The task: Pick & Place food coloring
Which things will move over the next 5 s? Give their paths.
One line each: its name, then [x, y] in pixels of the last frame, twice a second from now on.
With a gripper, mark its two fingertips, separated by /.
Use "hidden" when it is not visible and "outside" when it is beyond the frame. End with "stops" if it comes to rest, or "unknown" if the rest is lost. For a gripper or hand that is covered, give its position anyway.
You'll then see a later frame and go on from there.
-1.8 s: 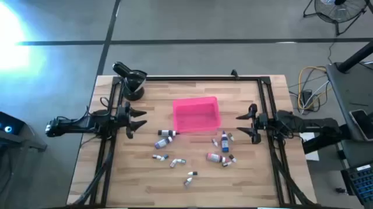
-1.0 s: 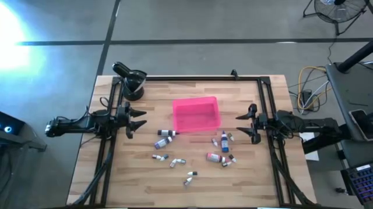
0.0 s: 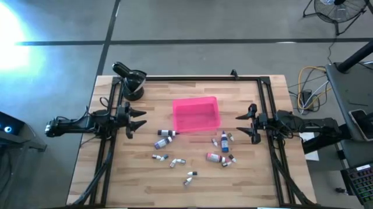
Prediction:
robot's right gripper: [236, 128]/[236, 119] [236, 128]/[236, 119] [236, 125]/[235, 123] [236, 111]/[235, 112] [241, 118]/[247, 119] [249, 134]/[257, 132] [252, 138]/[258, 134] [252, 138]/[259, 134] [252, 138]/[258, 135] [252, 138]/[256, 135] [245, 132]/[246, 131]

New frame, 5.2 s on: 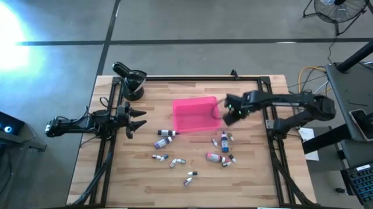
large blue food coloring bottle: [224, 142] [224, 142] [224, 142] hidden [224, 142] [224, 142] [224, 142] [224, 142] [224, 136] [221, 125] [219, 114]
robot's right gripper: [232, 117]/[234, 116] [214, 106]/[218, 104] [220, 124]/[224, 116] [229, 142]/[235, 138] [223, 138]/[230, 138] [222, 132]/[228, 132] [217, 135]/[224, 134] [220, 138]/[224, 138] [220, 131]/[223, 131] [215, 110]/[218, 109] [215, 107]/[219, 106]

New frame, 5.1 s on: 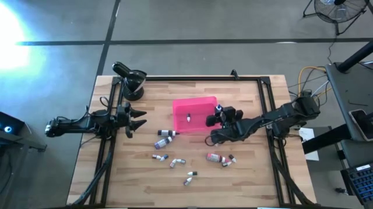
large blue food coloring bottle: [219, 111] [216, 115] [213, 118] stops
small green food coloring bottle: [227, 164] [227, 164] [227, 164] [227, 164] hidden hidden hidden hidden [233, 172] hidden hidden
robot's right gripper: [216, 108]/[219, 107] [213, 110]/[217, 109] [210, 115]/[215, 112] [214, 132]/[219, 126] [222, 162]/[223, 154] [220, 164]/[221, 156] [224, 158]/[224, 156] [227, 160]/[227, 159] [227, 156]/[228, 153] [223, 162]/[222, 151] [221, 160]/[220, 153]

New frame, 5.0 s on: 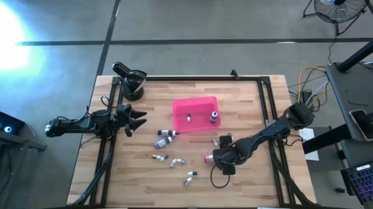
large pink food coloring bottle: [216, 158] hidden hidden [243, 155] [257, 161] [263, 170] [261, 172] stops
robot's right gripper: [221, 160]/[220, 153] [221, 161]/[220, 156] [227, 162]/[227, 159] [245, 161]/[247, 158] [266, 169]/[269, 166] [266, 176]/[269, 173] [264, 176]/[267, 174] [261, 176]/[267, 171] [254, 170]/[260, 163] [261, 172]/[262, 163] [262, 172]/[263, 162]

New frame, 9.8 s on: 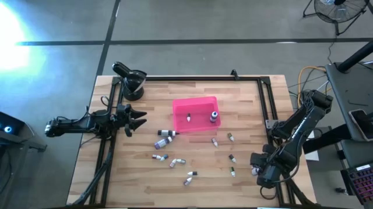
large pink food coloring bottle: [258, 171] [250, 165] hidden hidden hidden hidden hidden [214, 124] stops
robot's left gripper: [147, 115]/[147, 120] [147, 115]/[147, 120] [147, 115]/[147, 120] [147, 115]/[147, 120] [147, 115]/[147, 120] [147, 115]/[147, 120] [147, 115]/[147, 120] [145, 110]/[147, 115] [144, 107]/[143, 108] [145, 107]/[144, 107] [157, 118]/[160, 123]
robot's right gripper: [260, 173]/[261, 166] [258, 170]/[260, 166] [231, 139]/[233, 135] [219, 122]/[220, 118] [214, 124]/[217, 121] [214, 126]/[217, 121] [220, 126]/[224, 119] [223, 124]/[226, 117] [226, 116]/[231, 109] [228, 117]/[234, 112] [227, 119]/[232, 113]

